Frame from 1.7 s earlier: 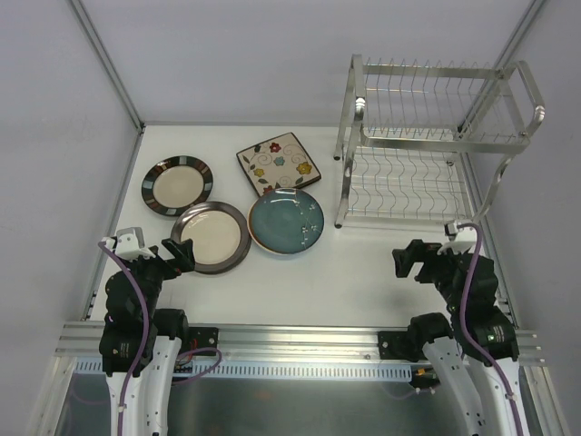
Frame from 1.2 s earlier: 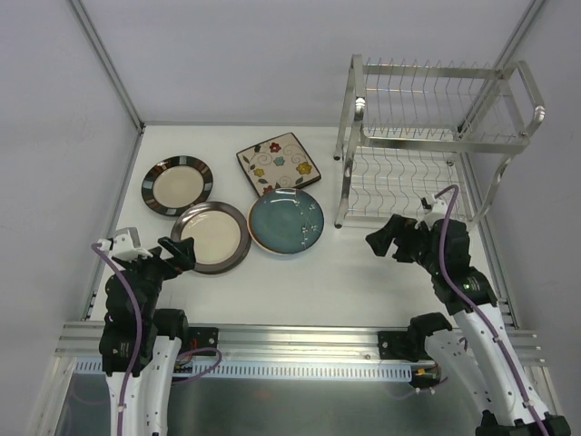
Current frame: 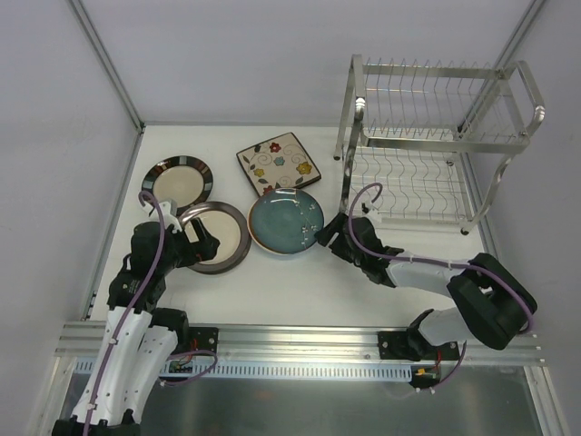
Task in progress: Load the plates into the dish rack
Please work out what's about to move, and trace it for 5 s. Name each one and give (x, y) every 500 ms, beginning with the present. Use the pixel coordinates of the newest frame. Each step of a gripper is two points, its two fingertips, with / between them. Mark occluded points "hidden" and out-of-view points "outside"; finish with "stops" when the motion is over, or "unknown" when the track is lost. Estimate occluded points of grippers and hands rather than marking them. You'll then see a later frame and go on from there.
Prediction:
dark teal plate: (286, 221) (286, 221) (287, 221) (289, 221) (292, 226) (293, 230) (294, 227) (286, 218) (277, 215) stops
robot's left gripper: (188, 247)/(218, 241) (189, 247)/(220, 242) (190, 247)/(220, 243) (190, 247)/(220, 243) (191, 247)/(221, 242) (200, 247)/(227, 237) (213, 242)/(237, 229) (227, 236)/(247, 221) (244, 225)/(254, 214) (248, 218)/(249, 217) (248, 221)/(249, 221)
robot's right gripper: (316, 234)/(333, 244) (312, 232)/(325, 244) (313, 233)/(316, 237) (316, 232)/(317, 233) (321, 232)/(322, 233) (320, 234)/(321, 235) (326, 229)/(327, 230) (318, 221)/(319, 222) (308, 219)/(309, 220) (308, 218)/(308, 219) (300, 216)/(308, 222)

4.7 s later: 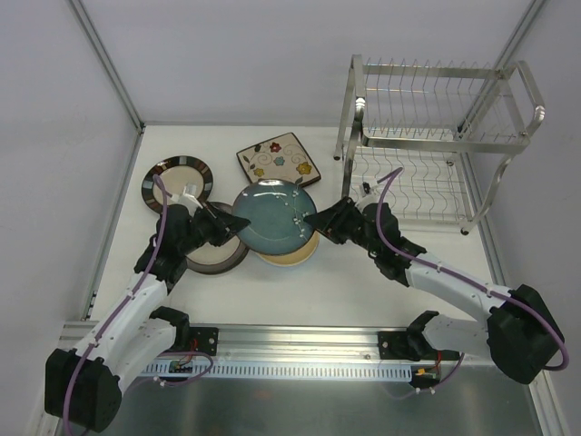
dark teal plate: (274, 216) (275, 216) (279, 219) (292, 220) (332, 201) (389, 148) (425, 90) (486, 67) (526, 51) (538, 54) (529, 69)
robot's left gripper: (248, 221)/(249, 220) (249, 220)/(249, 219) (251, 219)/(251, 219) (250, 226)/(258, 218) (233, 222)/(251, 218) (209, 233)/(237, 233) (195, 235)/(226, 237) (193, 238)/(224, 240) (187, 235)/(219, 238) (188, 235)/(220, 235) (189, 233)/(220, 232)
robot's right gripper: (305, 218)/(308, 222) (296, 214)/(304, 220) (300, 218)/(300, 218) (312, 224)/(313, 224) (359, 200)/(361, 200) (423, 151)/(425, 151) (457, 91)/(460, 90) (504, 67)/(507, 67) (566, 53)/(569, 54) (569, 56)/(572, 56) (556, 72)/(559, 72)

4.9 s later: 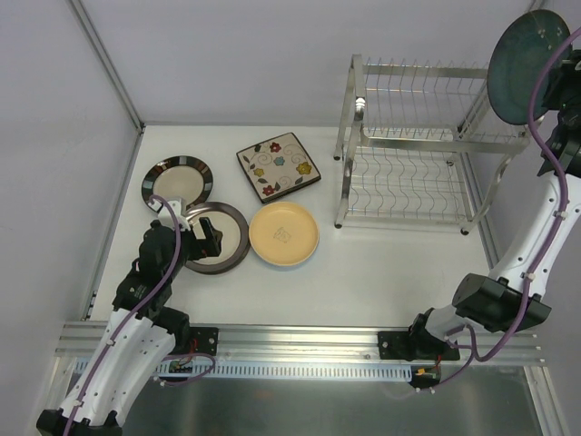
dark teal plate: (530, 67) (523, 73) (535, 68) (538, 70) (528, 63) (520, 67) (514, 81) (517, 83) stops
robot's right gripper: (558, 69)/(561, 69) (550, 78)/(553, 78) (560, 72)/(563, 72) (565, 76)/(568, 76) (556, 72)/(559, 72) (546, 60)/(549, 60) (537, 81)/(540, 81) (536, 85)/(539, 85) (534, 83)/(557, 87) (528, 77)/(576, 87) (513, 96)/(557, 115)

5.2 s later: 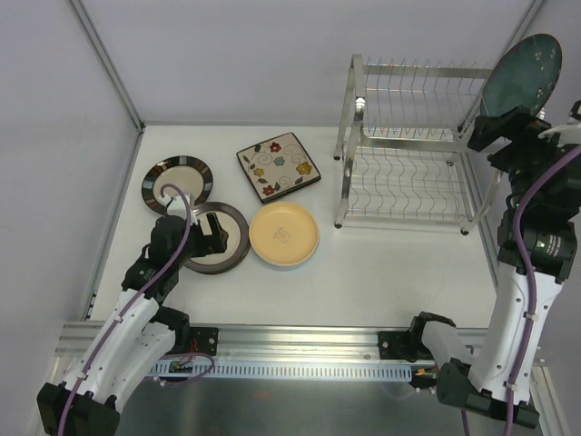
yellow plate: (283, 233) (283, 233) (283, 233) (284, 234) (285, 234) (286, 229) (287, 229) (288, 234) (287, 236) (291, 235) (321, 205)
robot's left gripper: (196, 236)/(226, 233) (205, 244)/(233, 236) (230, 235)/(253, 228) (245, 233)/(258, 232) (250, 232)/(252, 232) (252, 228)/(252, 227) (253, 225)/(254, 225) (251, 233)/(252, 233) (250, 236)/(251, 236) (245, 236)/(255, 234) (221, 227)/(249, 227)
robot's right gripper: (482, 117)/(519, 134) (396, 198)/(422, 211) (364, 236)/(388, 249) (362, 235)/(385, 247) (359, 236)/(383, 247) (353, 238)/(377, 249) (338, 238)/(361, 247) (315, 238)/(337, 244) (309, 237)/(317, 238) (315, 234)/(317, 234) (346, 206)/(349, 206)

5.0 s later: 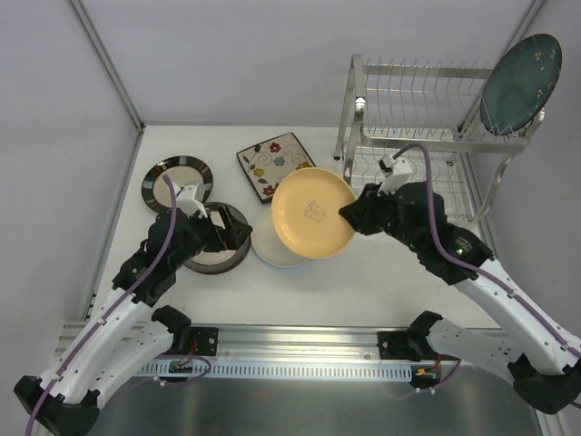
yellow plate: (314, 213) (388, 134) (483, 49) (524, 47) (525, 56) (514, 67) (499, 82) stops
robot's left gripper: (223, 227)/(251, 227) (198, 231)/(230, 234) (193, 238)/(226, 240) stops
robot's right gripper: (342, 210)/(345, 209) (423, 138)/(428, 137) (516, 57)/(523, 57) (560, 56)/(567, 57) (528, 81)/(534, 82) (527, 82)/(532, 83) (523, 90)/(528, 90) (520, 93)/(525, 94) (522, 95)/(527, 96) (503, 100)/(533, 105) (501, 90)/(552, 100)

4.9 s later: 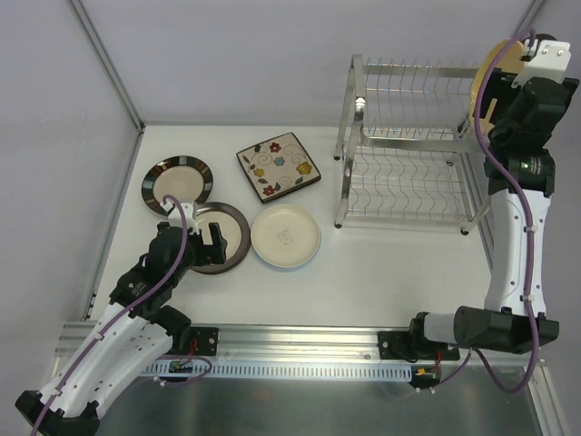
robot's left gripper: (192, 240)/(225, 241) (197, 243)/(230, 245) (210, 243)/(241, 242) (238, 221)/(265, 224) (253, 220)/(269, 224) (258, 222)/(266, 224) (262, 224)/(262, 224) (263, 219)/(264, 219) (259, 224)/(260, 224) (259, 230)/(260, 230) (259, 232)/(260, 232)
robot's right gripper: (496, 94)/(542, 101) (502, 101)/(553, 114) (428, 175)/(461, 187) (403, 215)/(432, 225) (399, 225)/(429, 233) (397, 228)/(426, 234) (390, 233)/(418, 239) (374, 241)/(398, 249) (345, 248)/(367, 253) (314, 248)/(335, 250) (313, 237)/(322, 237)

